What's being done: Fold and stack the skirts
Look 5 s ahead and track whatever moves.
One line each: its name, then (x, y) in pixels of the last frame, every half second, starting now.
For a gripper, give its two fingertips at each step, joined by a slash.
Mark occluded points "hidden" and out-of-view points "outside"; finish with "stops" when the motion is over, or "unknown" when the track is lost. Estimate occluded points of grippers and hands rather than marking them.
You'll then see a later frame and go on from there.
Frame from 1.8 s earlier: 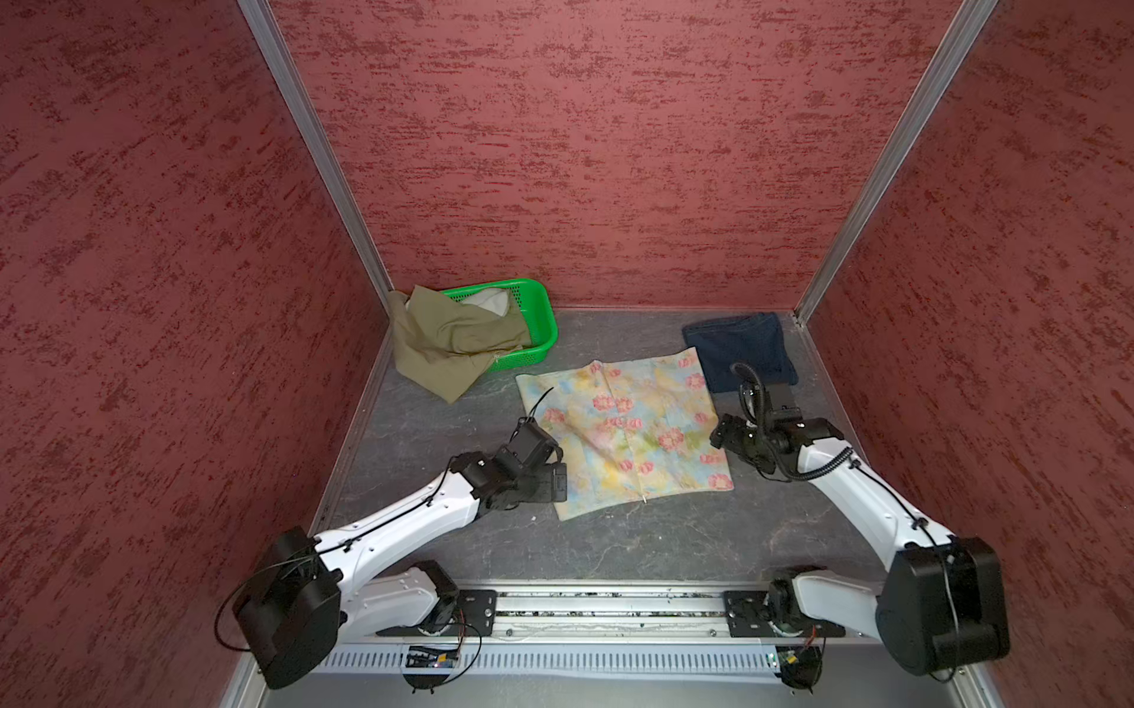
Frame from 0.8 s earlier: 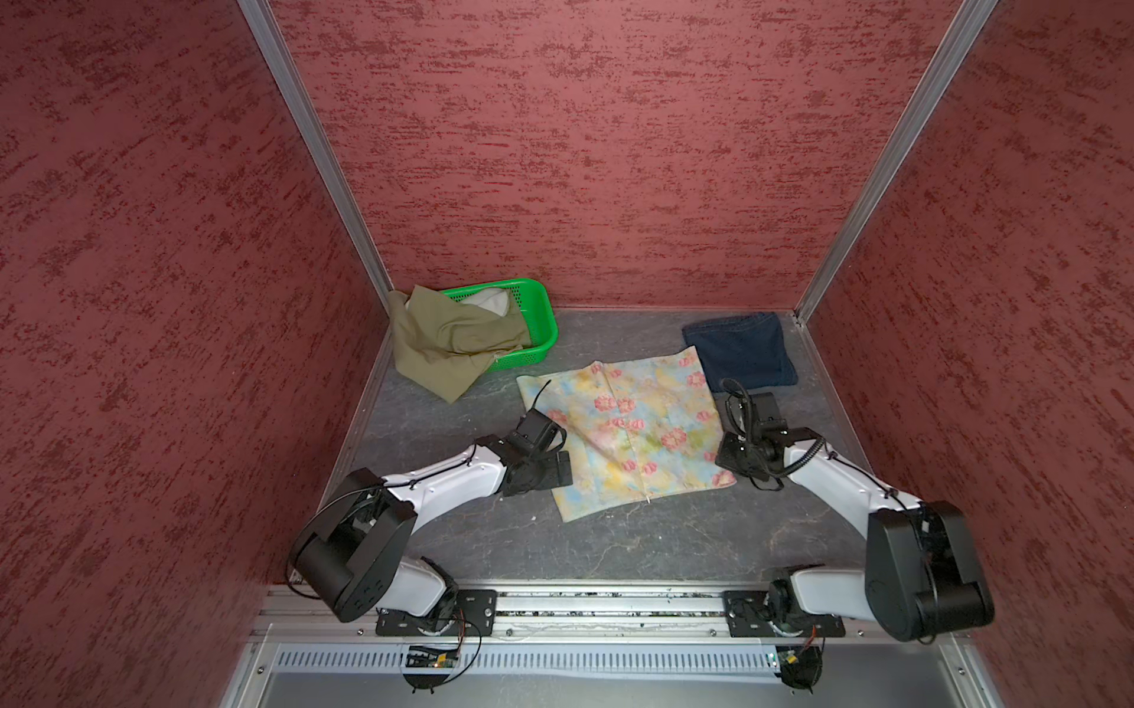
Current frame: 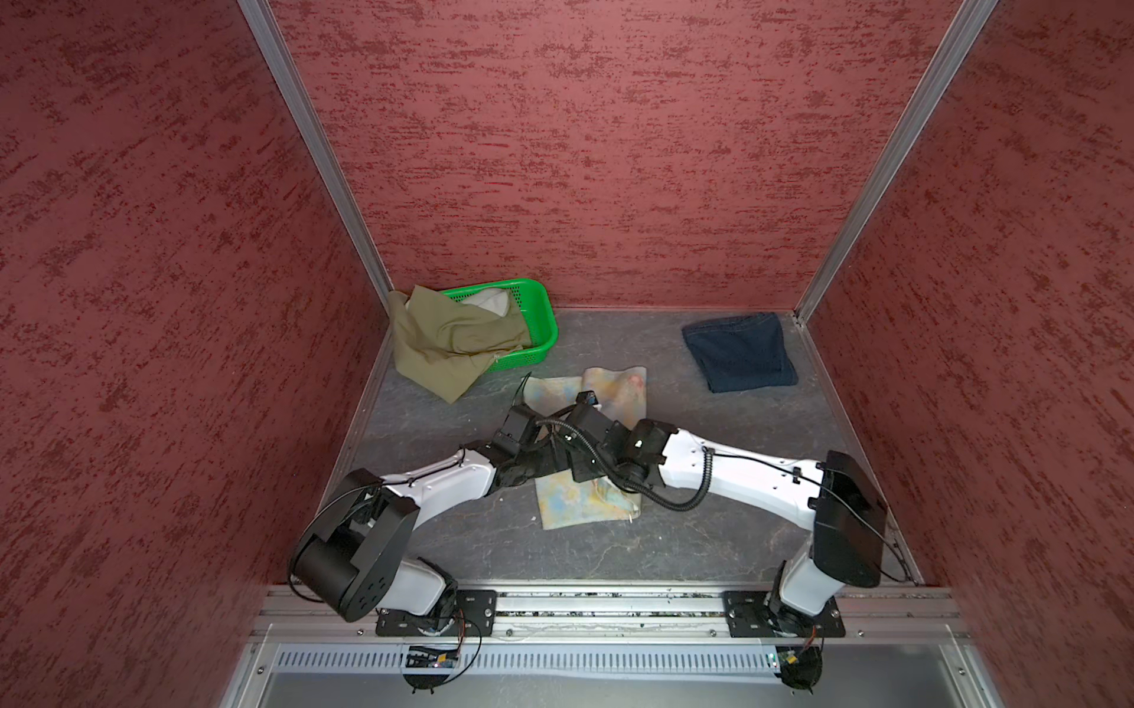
pastel floral skirt: (587, 446) (578, 450) (590, 450) (621, 449) (627, 448) (630, 448) (629, 451) stops
robot's left gripper: (532, 467)/(570, 456) (517, 472)/(552, 457) (564, 473)/(576, 468) (570, 475)/(594, 465) (529, 460)/(562, 442) (540, 436)/(571, 418) (545, 428)/(575, 411) (546, 427)/(576, 410) (536, 435)/(566, 417) (509, 461)/(541, 441) (523, 452)/(564, 447)
robot's right gripper: (584, 454)/(584, 454) (569, 455)/(603, 452) (638, 404)/(671, 414) (629, 409)/(661, 409) (596, 416)/(619, 410) (599, 413)/(608, 410) (606, 399)/(606, 399) (597, 402)/(598, 402) (572, 435)/(587, 431) (594, 418)/(625, 417) (664, 445)/(691, 462)

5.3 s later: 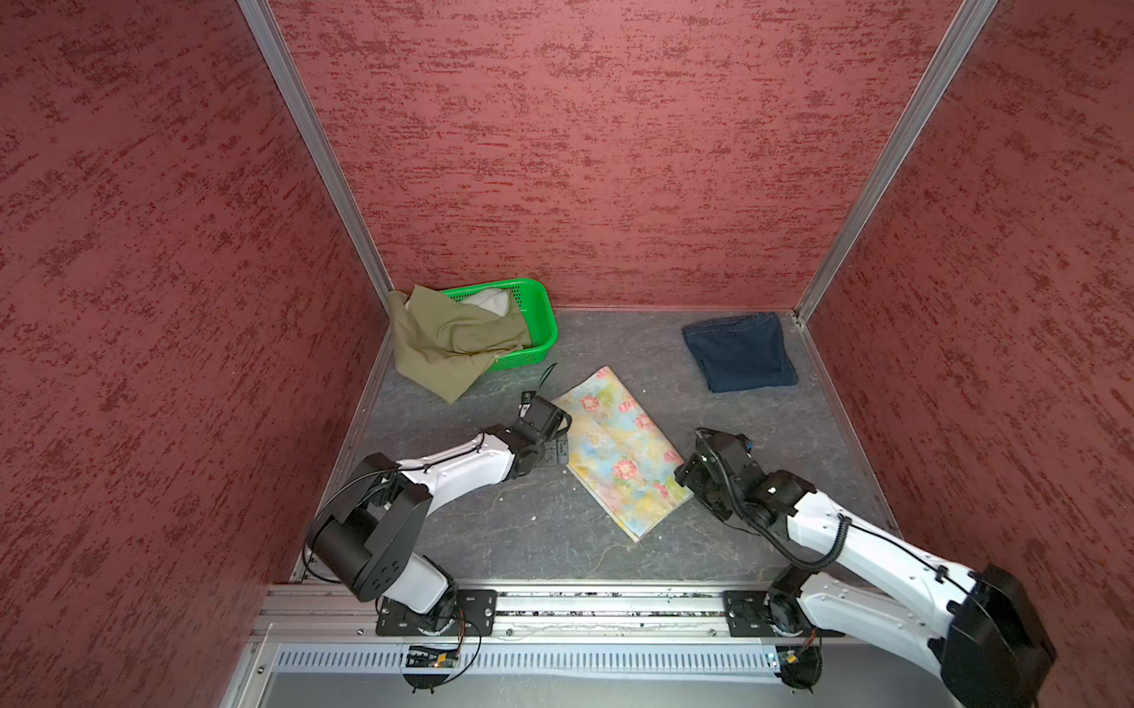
pastel floral skirt: (622, 453) (616, 450) (613, 446) (622, 434) (621, 421) (617, 418) (616, 426) (614, 453) (612, 454) (610, 455) (622, 453)
robot's left gripper: (517, 449)/(559, 447) (508, 439)/(550, 435) (502, 437)/(544, 431) (497, 435)/(540, 429) (520, 424)/(559, 422) (536, 410)/(561, 409) (549, 422)/(550, 422) (537, 462)/(539, 461) (509, 449)/(545, 442) (535, 451)/(536, 450) (548, 450)/(550, 450)
robot's right gripper: (676, 471)/(700, 493) (663, 493)/(679, 511) (660, 497)/(660, 498) (694, 463)/(695, 464) (693, 424)/(694, 424) (692, 428)/(693, 428) (692, 434)/(693, 434) (684, 442)/(708, 449) (679, 459)/(699, 467) (674, 455)/(674, 455) (686, 439)/(688, 439)

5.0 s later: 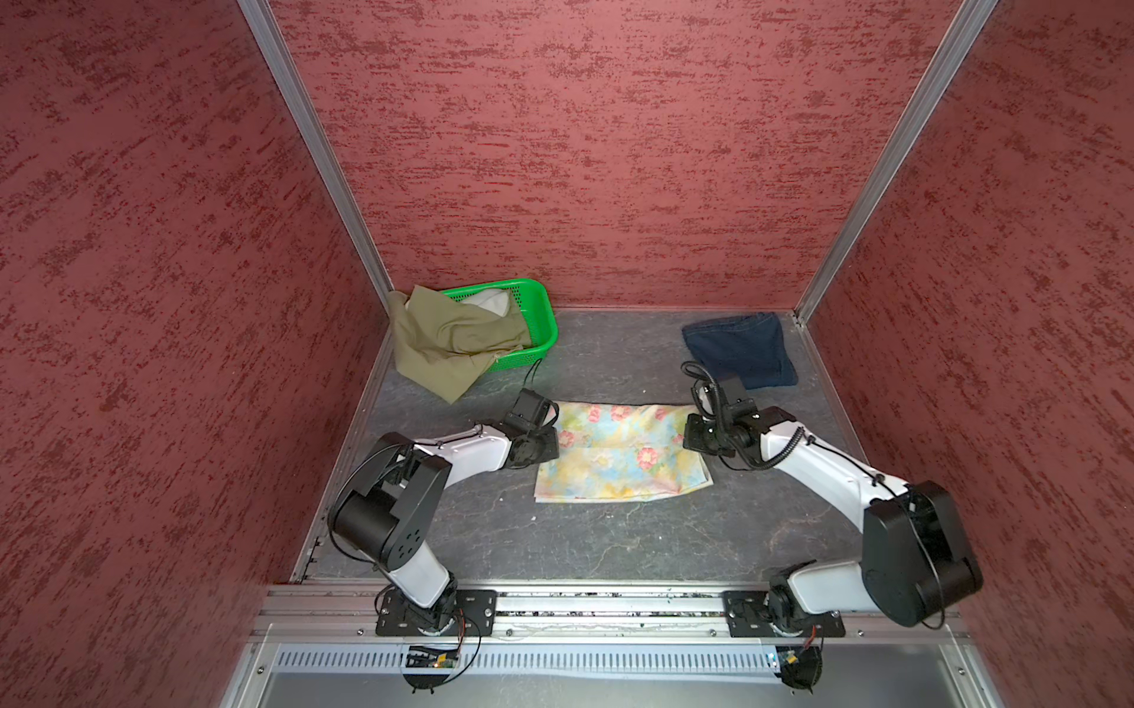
pastel floral skirt: (622, 453) (615, 457) (602, 460) (602, 460) (608, 458) (606, 453) (605, 448) (604, 443) (608, 434) (661, 360) (702, 333)
robot's left gripper: (548, 450)/(550, 450) (568, 450)/(569, 450) (571, 452)/(572, 452) (568, 454)/(569, 454) (532, 453)/(554, 447) (558, 447)/(584, 447) (570, 447)/(571, 447) (570, 443)/(572, 443) (572, 441)/(574, 441) (557, 407)/(591, 401) (552, 420)/(586, 413)
robot's right gripper: (686, 439)/(688, 439) (644, 431)/(646, 431) (593, 436)/(595, 437) (587, 426)/(611, 435) (654, 419)/(685, 435) (641, 427)/(671, 437) (633, 423)/(658, 429) (620, 413)/(636, 417) (630, 411)/(631, 411) (676, 322)/(678, 322) (726, 300)/(727, 301)

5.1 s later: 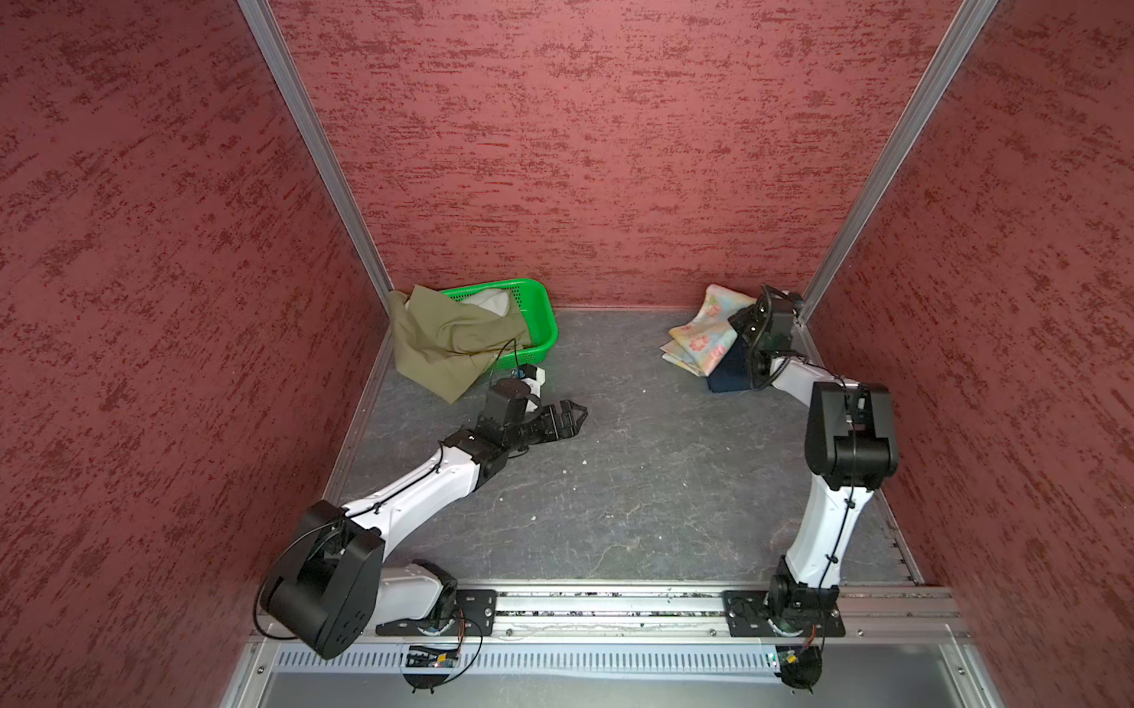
pastel floral skirt: (709, 331) (730, 342) (730, 345) stops
olive green skirt: (452, 338) (452, 338) (452, 338) (452, 338) (451, 337) (451, 335) (458, 338) (460, 309) (497, 306) (557, 358) (584, 414)
robot's left gripper: (552, 418)/(585, 411) (539, 419)/(574, 410) (481, 364)/(522, 346) (416, 400)/(449, 368) (452, 414)/(463, 393) (458, 379)/(459, 378) (433, 314)/(434, 314) (425, 233)/(426, 232) (468, 183)/(469, 182) (574, 266)/(575, 267) (594, 320)/(627, 315)
robot's right gripper: (745, 310)/(746, 311) (776, 334)/(777, 337) (779, 342)/(798, 376) (694, 330)/(726, 346) (657, 337)/(687, 346) (661, 338)/(692, 346) (658, 340)/(689, 347) (650, 334)/(681, 341) (661, 320)/(697, 328) (713, 308)/(755, 321) (714, 340)/(753, 355)

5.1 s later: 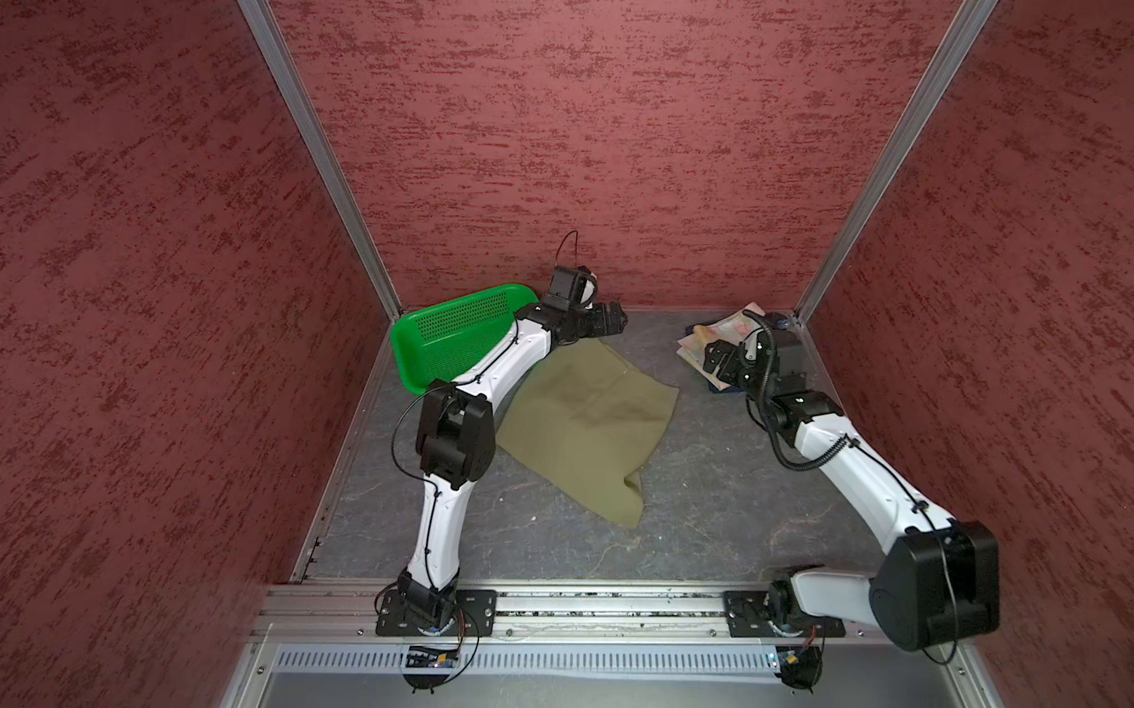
olive green skirt: (590, 425) (590, 425) (590, 425) (590, 425) (590, 425) (594, 422) (597, 417) (592, 416) (592, 416) (594, 415) (616, 428)
green plastic basket: (473, 340) (473, 340) (473, 340) (448, 324) (440, 320) stops
robot's left gripper: (591, 323)/(627, 318) (541, 365)/(581, 363) (473, 394)/(511, 380) (434, 378)/(468, 356) (477, 434)/(514, 416) (505, 442)/(516, 437) (512, 367)/(529, 361) (506, 418)/(544, 409) (510, 489)/(552, 483) (547, 502)/(550, 502) (602, 510)/(605, 511)
robot's right gripper: (707, 347)/(745, 362) (676, 374)/(707, 389) (666, 376)/(697, 389) (665, 378)/(697, 391) (661, 400)/(689, 413) (671, 399)/(671, 399) (659, 409)/(683, 420) (675, 431)/(708, 448) (686, 437)/(708, 454) (684, 433)/(689, 438) (706, 423)/(707, 424)

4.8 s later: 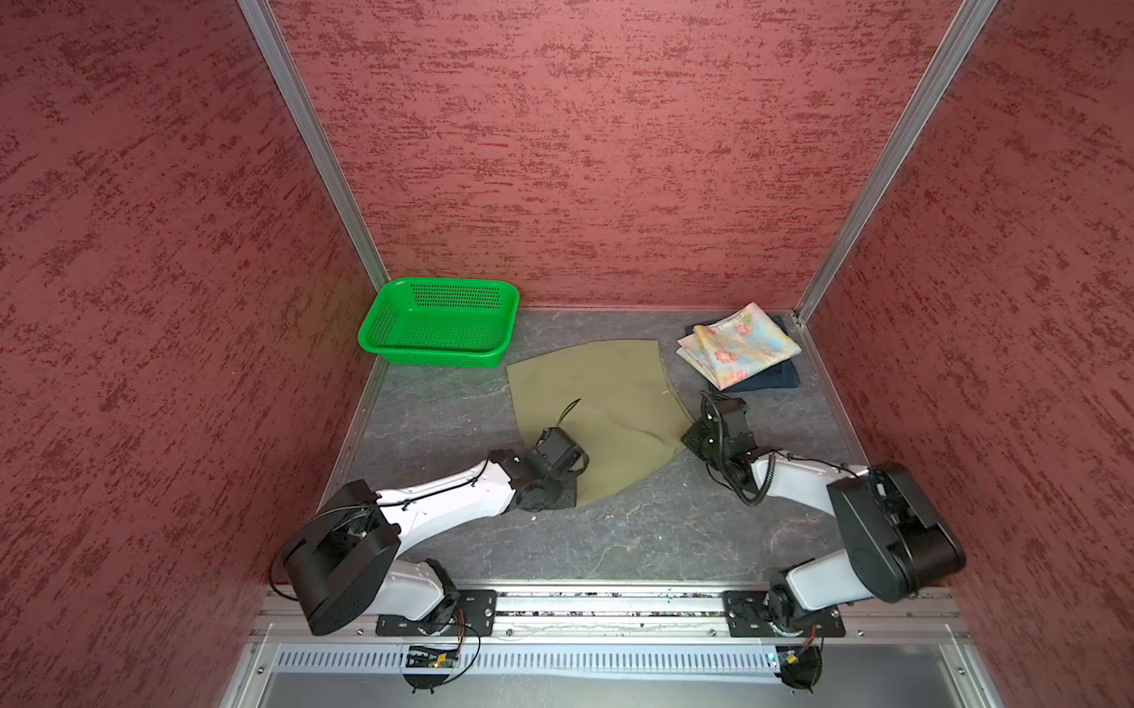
olive green skirt: (597, 414) (645, 450) (646, 439) (648, 436) (646, 435) (641, 432) (640, 433) (640, 434) (639, 422) (637, 393) (636, 370)
robot's left gripper: (565, 496)/(565, 496) (602, 495)/(643, 506) (529, 398)/(570, 395) (549, 420)/(565, 420) (542, 482)/(565, 483) (511, 391)/(551, 383) (557, 346)/(591, 348) (567, 344)/(597, 344) (594, 348)/(594, 348) (564, 305)/(565, 305) (545, 337)/(546, 337)
robot's right gripper: (690, 433)/(691, 434) (729, 415)/(730, 416) (713, 385)/(714, 385) (703, 381)/(704, 381) (678, 362)/(679, 362) (673, 350)/(674, 350) (665, 359)/(667, 359) (658, 360)/(659, 360) (657, 357)/(658, 357) (681, 335)/(682, 335) (726, 324)/(727, 324)

